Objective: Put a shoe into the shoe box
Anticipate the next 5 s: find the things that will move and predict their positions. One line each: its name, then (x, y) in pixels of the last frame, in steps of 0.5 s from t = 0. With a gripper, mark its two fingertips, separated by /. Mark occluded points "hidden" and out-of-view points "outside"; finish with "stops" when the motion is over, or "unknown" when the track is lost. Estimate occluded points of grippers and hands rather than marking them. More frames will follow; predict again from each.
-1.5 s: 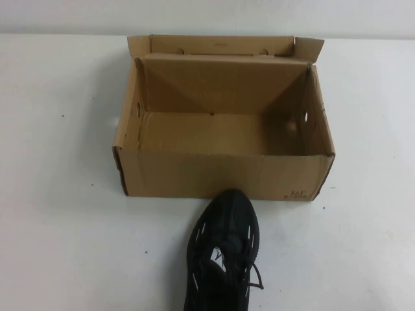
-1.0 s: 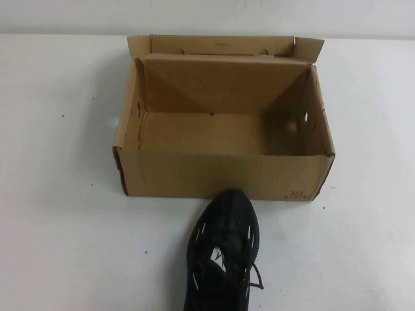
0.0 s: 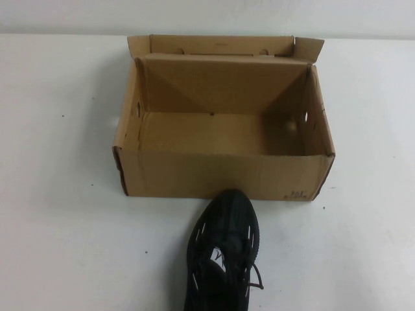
robot's left gripper: outside outside outside outside outside (6, 230)/(6, 230) (8, 237)/(8, 237) (8, 239)/(8, 239) (9, 240)/(9, 240) (7, 244)/(7, 244) (7, 249)/(7, 249)
robot's right gripper: outside outside outside outside outside (345, 216)/(345, 216) (221, 268)/(234, 246) (212, 269)/(230, 240) (203, 256)/(222, 227) (193, 289)/(211, 257) (226, 267)/(245, 237)

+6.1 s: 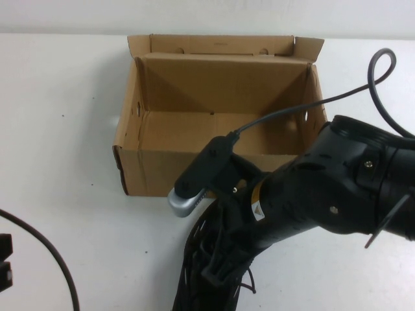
black sneaker: (215, 260) (215, 260) (208, 258) (191, 251) (175, 244) (157, 232) (139, 219) (131, 204) (139, 189) (146, 173) (150, 165)
robot's left gripper: (7, 249)/(7, 249) (7, 249)/(7, 249) (7, 249)/(7, 249) (8, 259)/(9, 259) (51, 229)/(88, 277) (72, 209)/(107, 272) (79, 198)/(105, 227) (92, 213)/(96, 219) (109, 251)/(112, 260) (146, 202)/(148, 210) (133, 142)/(135, 149)
robot's right gripper: (209, 255)/(231, 226) (203, 261)/(227, 229) (213, 254)/(228, 230) (216, 244)/(218, 242) (197, 205)/(199, 202) (168, 173)/(170, 172) (144, 163)/(147, 161) (143, 167)/(149, 163) (131, 127)/(151, 87) (224, 145)/(232, 107) (244, 144)/(254, 97)

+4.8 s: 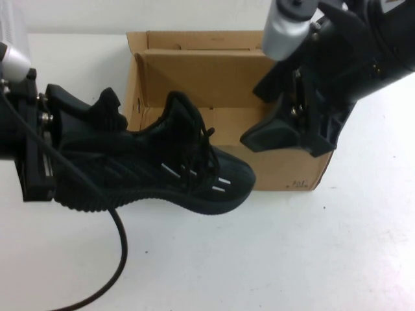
black sneaker: (150, 163) (149, 168) (147, 173) (152, 170) (187, 141) (223, 112) (226, 99) (217, 104) (218, 104) (221, 109) (223, 120)
robot's left gripper: (131, 143)/(132, 150) (128, 141)/(130, 148) (123, 146)/(125, 153) (123, 148)/(125, 155) (118, 127)/(134, 168) (104, 139)/(109, 148) (68, 112)/(68, 113) (70, 119)/(70, 119) (72, 125)/(72, 125) (71, 132)/(71, 132) (26, 169)/(26, 170)
robot's right gripper: (248, 139)/(258, 100) (226, 153)/(235, 108) (199, 157)/(207, 116) (189, 153)/(190, 148) (190, 155)/(191, 153) (243, 127)/(244, 126) (233, 61)/(234, 60) (225, 93)/(226, 92) (227, 82)/(227, 81) (223, 82)/(230, 72) (241, 23)/(242, 22)

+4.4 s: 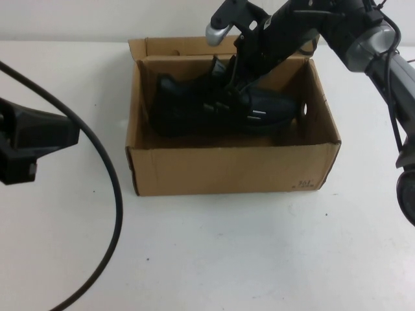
black sneaker: (220, 106) (223, 121) (222, 116) stops
robot's left gripper: (73, 130)/(73, 130) (39, 165)/(39, 165) outside outside outside outside outside outside outside outside outside
robot's right gripper: (225, 82)/(229, 77) (230, 46)/(233, 43) outside outside outside outside outside stops

